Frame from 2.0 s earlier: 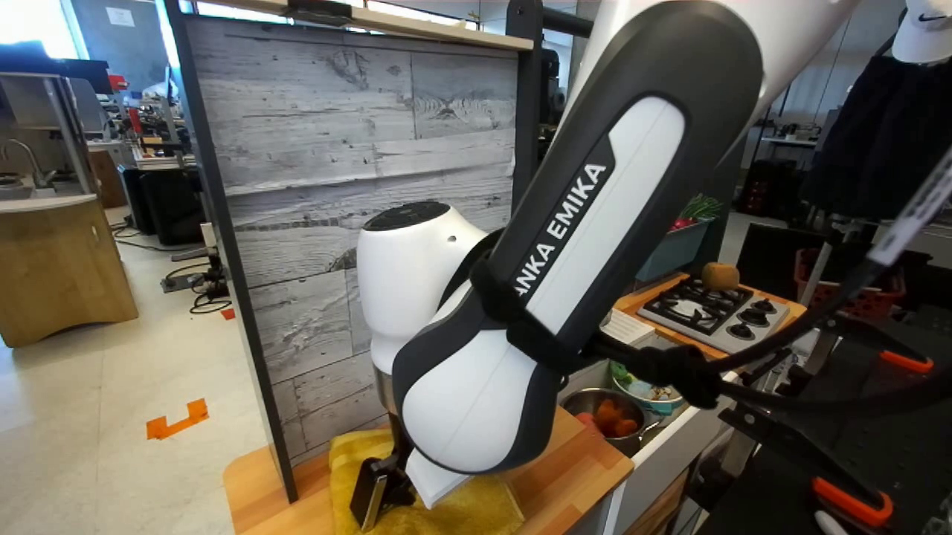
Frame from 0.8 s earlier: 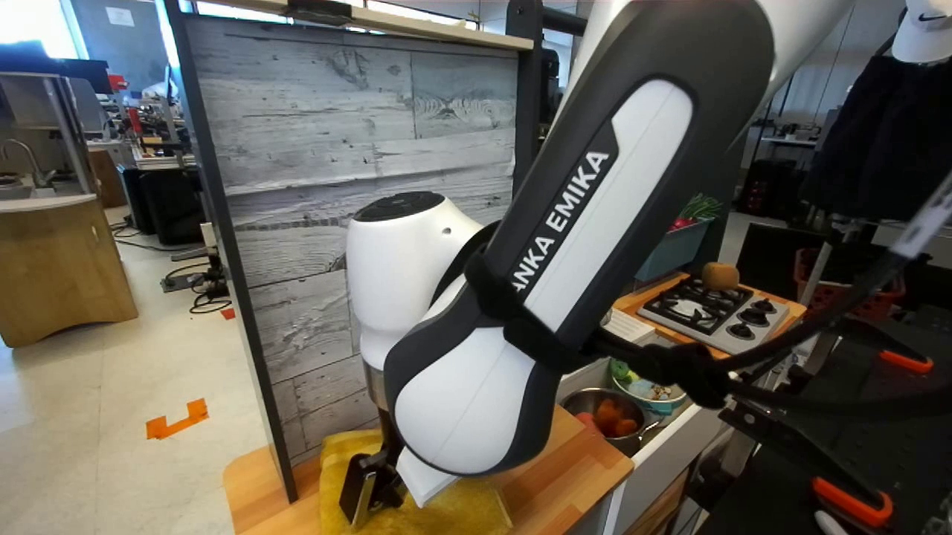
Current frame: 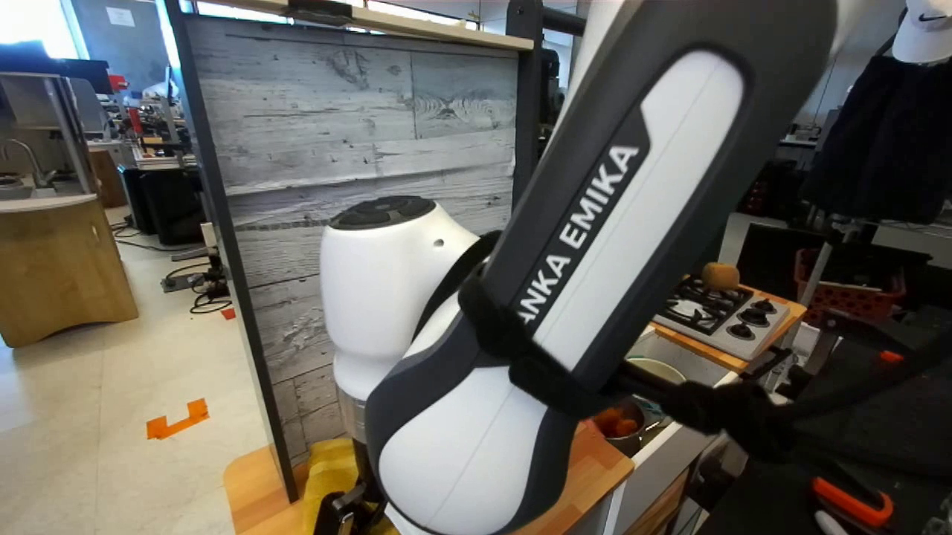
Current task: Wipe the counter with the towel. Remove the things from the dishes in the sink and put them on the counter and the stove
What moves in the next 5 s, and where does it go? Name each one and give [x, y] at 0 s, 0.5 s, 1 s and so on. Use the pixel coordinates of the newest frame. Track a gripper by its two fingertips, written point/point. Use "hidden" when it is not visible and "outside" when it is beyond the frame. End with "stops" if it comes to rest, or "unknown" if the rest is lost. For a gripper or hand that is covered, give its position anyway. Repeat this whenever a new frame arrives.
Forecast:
yellow towel: [391, 511] [478, 453] [469, 476] hidden [447, 502] [508, 477] [441, 504] [560, 436] [511, 454] [383, 512] [447, 460]
gripper: [440, 484]/outside [510, 444]/[460, 484] [503, 458]/[456, 509] outside [513, 472]/[463, 526] [537, 456]/[494, 508] [490, 507]/outside [601, 404]/[566, 447] [552, 422]/[521, 476] [438, 503]/outside [497, 408]/[455, 452]

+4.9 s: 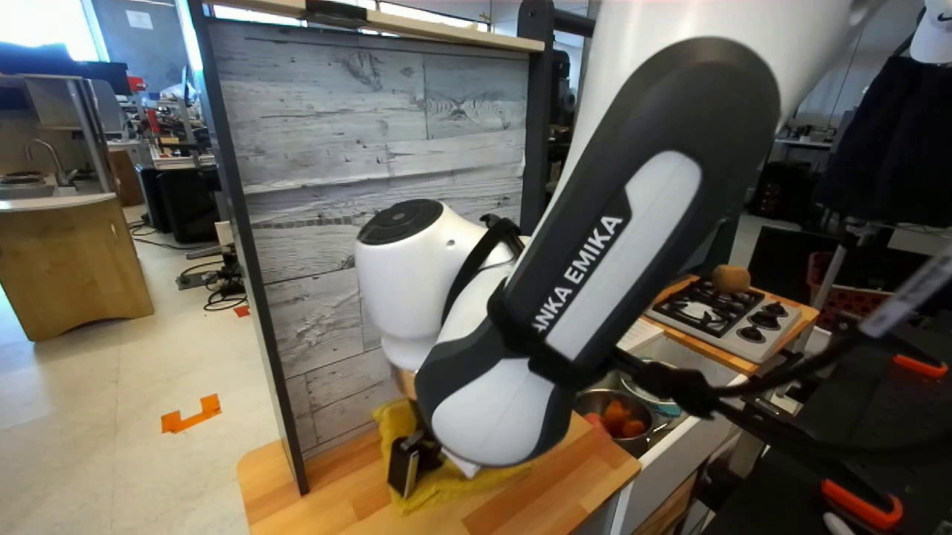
yellow towel: [451, 455] [435, 474] [469, 477] [519, 465] [519, 475] [449, 518] [495, 479] stops
gripper: [479, 424]/[436, 475] [469, 436]/[428, 493] outside [556, 431]/[527, 483] [537, 455]/[519, 521] [510, 506]/outside [514, 452]/[481, 513] [553, 348]/[505, 385] [605, 328]/[557, 358] [633, 311]/[592, 341] [648, 331]/[617, 360]

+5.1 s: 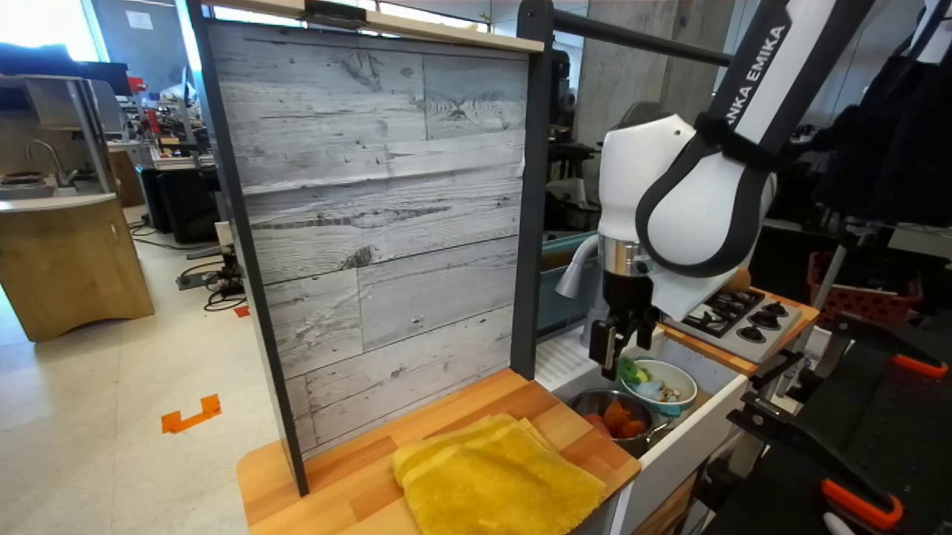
orange-brown plush toy: [622, 419] [622, 419] [621, 420] [614, 418] [599, 406] [573, 399] [537, 403] stops
gripper: [642, 348]/[611, 377] [632, 401]/[598, 427] [608, 414]/[585, 428] [620, 416]/[619, 416] [595, 378]/[595, 378] [569, 366]/[568, 366] [530, 350]/[526, 351] [585, 363]/[556, 375] [657, 357]/[611, 373] [650, 391]/[607, 404] [636, 418]/[596, 430]

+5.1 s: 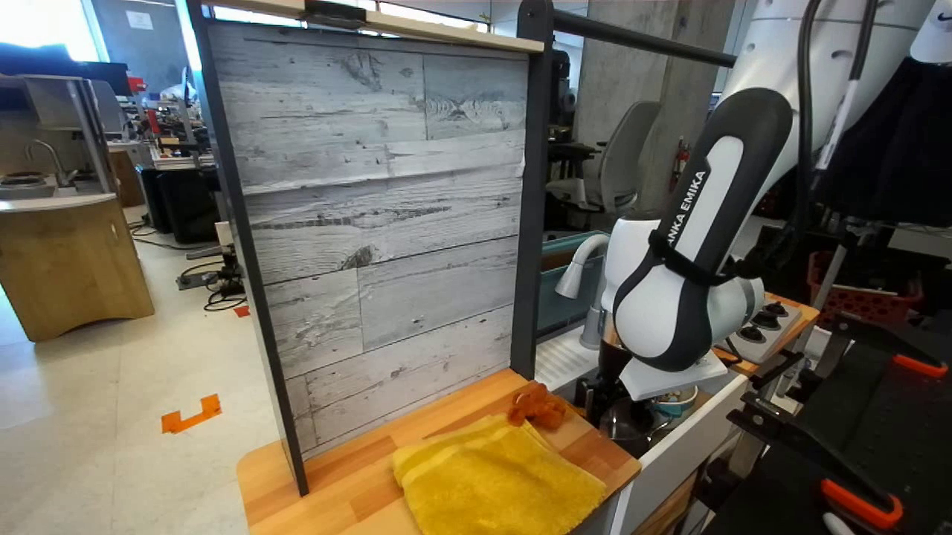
pink plush toy: hidden hidden [593, 409] [565, 374] [530, 381] [496, 410] [470, 431] stops
gripper: [634, 420]/[595, 432] [613, 432]/[599, 436] [598, 415]/[594, 416] [595, 367]/[590, 369] [488, 386]/[482, 388] [498, 403]/[465, 421] [598, 281]/[554, 301] [697, 256]/[657, 276] [701, 273]/[662, 293] [709, 297]/[670, 318] [711, 341]/[677, 361]

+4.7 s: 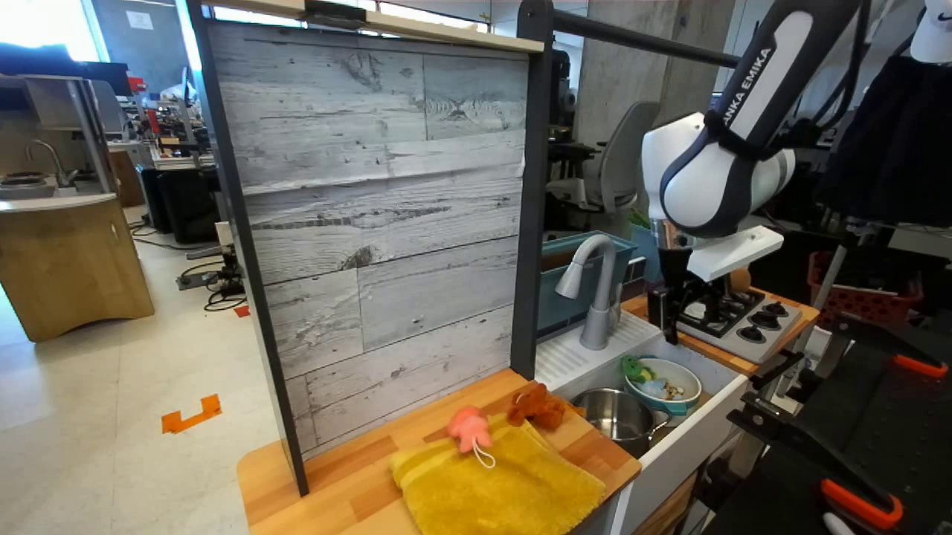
blue and brown plush toy: [662, 389] [662, 389] [664, 389] [668, 387] [679, 379] [701, 355] [711, 306] [710, 280] [710, 287] [710, 293] [710, 296]
green toy vegetable: [637, 369] [637, 369] [637, 369] [639, 367] [647, 361] [660, 367] [662, 375] stops
gripper: [713, 320]/[675, 342] [700, 356]/[677, 370] [683, 369]/[650, 388] [678, 383]/[656, 398] [673, 379]/[668, 383] [708, 347]/[705, 350] [724, 290]/[719, 291] [714, 268]/[709, 268] [707, 271]/[702, 272] [735, 281]/[713, 284] [751, 271]/[707, 282]

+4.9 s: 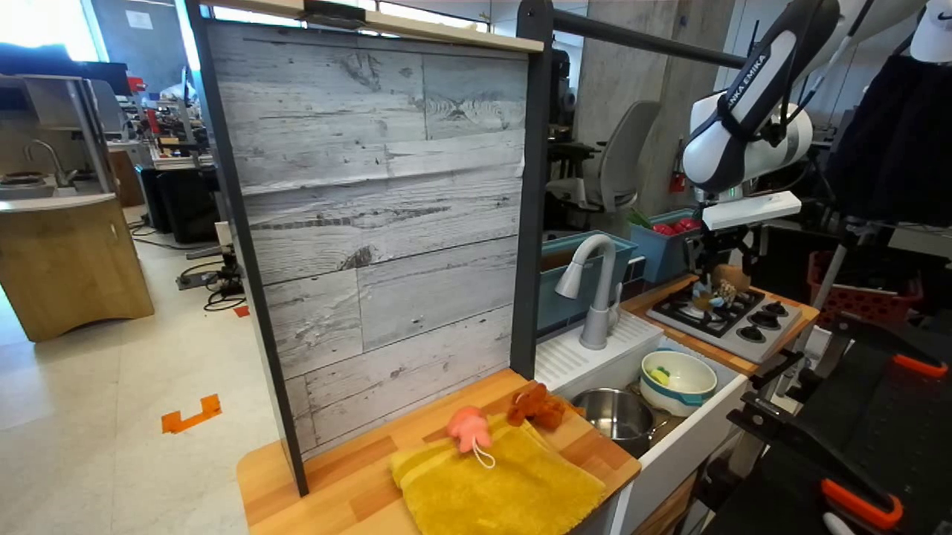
gripper: [748, 274]/[708, 283] [726, 300]/[687, 313] [715, 346]/[677, 362] [709, 368]/[678, 382] [686, 380]/[668, 389] [678, 362]/[643, 378] [671, 374]/[651, 385] [660, 384]/[660, 384] [671, 383]/[671, 383] [698, 355]/[698, 355] [714, 358]/[698, 365]

